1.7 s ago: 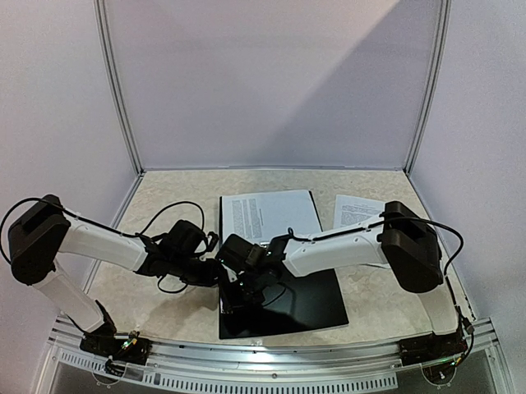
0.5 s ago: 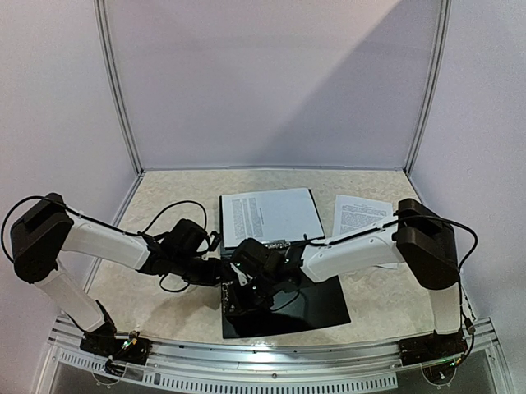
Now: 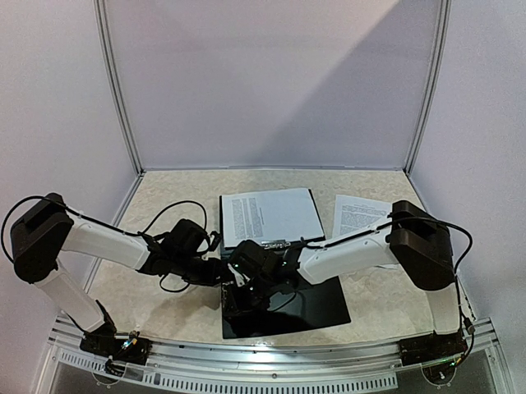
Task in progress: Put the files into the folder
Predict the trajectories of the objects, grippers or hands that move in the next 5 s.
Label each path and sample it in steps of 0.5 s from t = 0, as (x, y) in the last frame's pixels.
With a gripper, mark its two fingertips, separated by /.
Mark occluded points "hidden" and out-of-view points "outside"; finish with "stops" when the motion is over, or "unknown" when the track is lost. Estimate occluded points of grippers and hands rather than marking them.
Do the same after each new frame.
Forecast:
robot's right gripper: (225, 312)/(229, 312) (227, 314)/(228, 314) (225, 314)/(228, 315) (228, 313)/(231, 314) (226, 310)/(230, 311) (226, 310)/(228, 310) (225, 309)/(227, 309) (227, 310)/(228, 310) (233, 301)/(234, 302) (227, 283)/(232, 284) (222, 307)/(228, 307)

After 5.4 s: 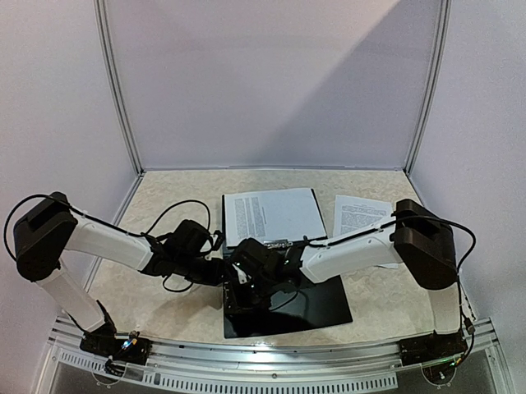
black clip folder: (278, 262) (279, 262) (276, 260) (271, 255) (266, 249) (266, 250) (266, 250) (266, 250) (266, 250) (265, 250) (257, 251)
partly printed paper sheet: (274, 216) (273, 217) (268, 218) (255, 213) (242, 209) stops
robot's left gripper: (227, 279)/(227, 279) (227, 279)/(227, 279) (228, 280)/(228, 280) (228, 280)/(228, 280) (217, 280)/(222, 281) (226, 244)/(241, 253) (237, 284)/(248, 298) (212, 264)/(223, 275) (209, 242)/(222, 250) (217, 238)/(231, 245) (222, 236)/(236, 242)
robot's right gripper: (226, 310)/(230, 310) (228, 310)/(229, 310) (234, 312)/(236, 312) (241, 307)/(242, 307) (226, 286)/(234, 288) (307, 236)/(323, 238) (334, 246)/(352, 246) (336, 248)/(354, 247) (337, 262)/(356, 262) (331, 271)/(350, 271) (322, 289)/(336, 290)

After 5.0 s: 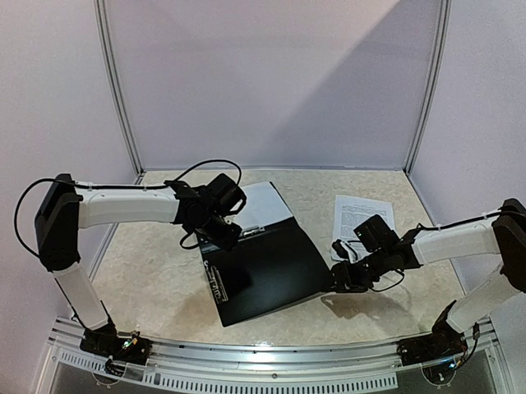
fully printed paper sheet: (364, 231) (364, 231) (364, 231) (364, 231) (365, 229) (358, 225) (344, 223) (342, 223) (333, 224) (326, 225) (320, 222)
robot's left gripper: (222, 236)/(236, 243) (267, 213)/(284, 218) (319, 238)/(337, 238) (328, 256)/(345, 252) (338, 257)/(343, 254) (341, 245)/(341, 245) (338, 225)/(338, 225) (339, 236)/(339, 236) (335, 248)/(336, 247) (320, 266)/(330, 258) (258, 243)/(273, 240)
robot's right gripper: (322, 290)/(336, 291) (349, 247)/(376, 252) (392, 228)/(415, 243) (384, 241)/(405, 257) (381, 244)/(400, 259) (380, 247)/(395, 265) (378, 247)/(385, 271) (370, 238)/(369, 264) (367, 240)/(366, 245) (358, 238)/(358, 238) (346, 230)/(346, 230)

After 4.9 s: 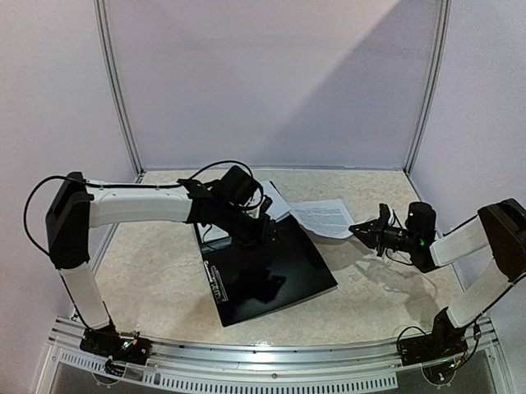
fully printed paper sheet: (321, 219) (309, 237) (289, 253) (280, 264) (279, 273) (272, 271) (266, 268) stops
robot's left gripper: (268, 248)/(283, 245) (188, 200)/(203, 199) (177, 212)/(191, 212) (173, 226)/(187, 226) (176, 230)/(189, 230) (177, 235)/(190, 235) (177, 236)/(190, 236) stops
robot's right gripper: (349, 229)/(349, 229) (332, 233)/(332, 233) (327, 252)/(327, 252) (322, 253)/(322, 253) (317, 252)/(317, 252) (310, 246)/(312, 246) (296, 233)/(297, 233) (301, 247)/(301, 247) (304, 249)/(304, 249) (307, 242)/(307, 242) (305, 242)/(306, 242)

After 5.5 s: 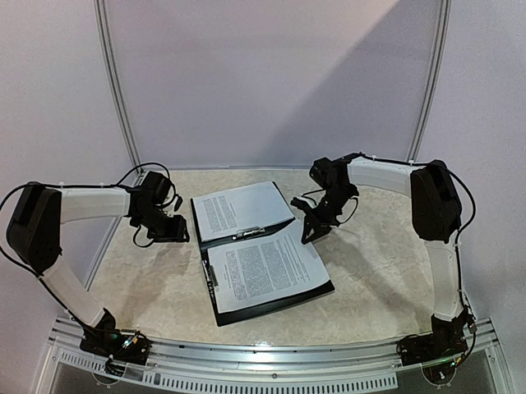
robot's left gripper: (175, 239)/(188, 239) (175, 240)/(188, 240) (175, 241)/(188, 241) (176, 243)/(189, 242) (178, 232)/(191, 232) (192, 236)/(206, 238) (198, 253)/(212, 253) (202, 258)/(215, 257) (208, 258)/(219, 257) (216, 256)/(224, 255) (201, 245)/(217, 243)
robot's right gripper: (304, 242)/(304, 242) (305, 243)/(305, 243) (301, 242)/(302, 242) (294, 244)/(313, 242) (308, 225)/(334, 218) (290, 221)/(310, 227) (283, 232)/(299, 238) (285, 233)/(301, 238) (285, 233)/(300, 239) (285, 234)/(302, 240) (287, 238)/(304, 242)

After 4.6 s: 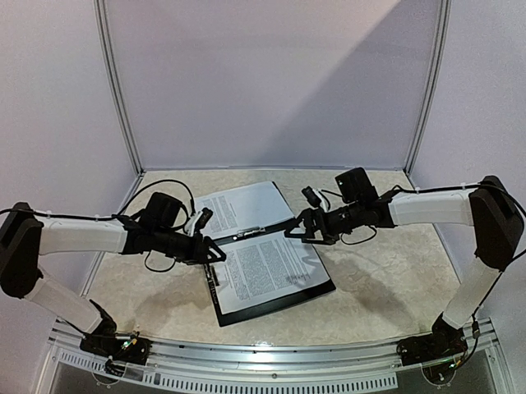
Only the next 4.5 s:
robot's left gripper: (217, 258)/(226, 258) (199, 249)/(215, 247) (202, 251)/(216, 249) (208, 259)/(220, 257) (209, 255)/(220, 253) (211, 257)/(220, 255) (202, 256)/(215, 254) (208, 263)/(220, 261) (213, 259)/(222, 257) (219, 264)/(227, 263)
robot's right gripper: (286, 234)/(302, 240) (287, 238)/(304, 242) (288, 240)/(305, 243) (288, 240)/(304, 244) (287, 239)/(303, 244) (288, 240)/(303, 245) (290, 244)/(306, 247) stops

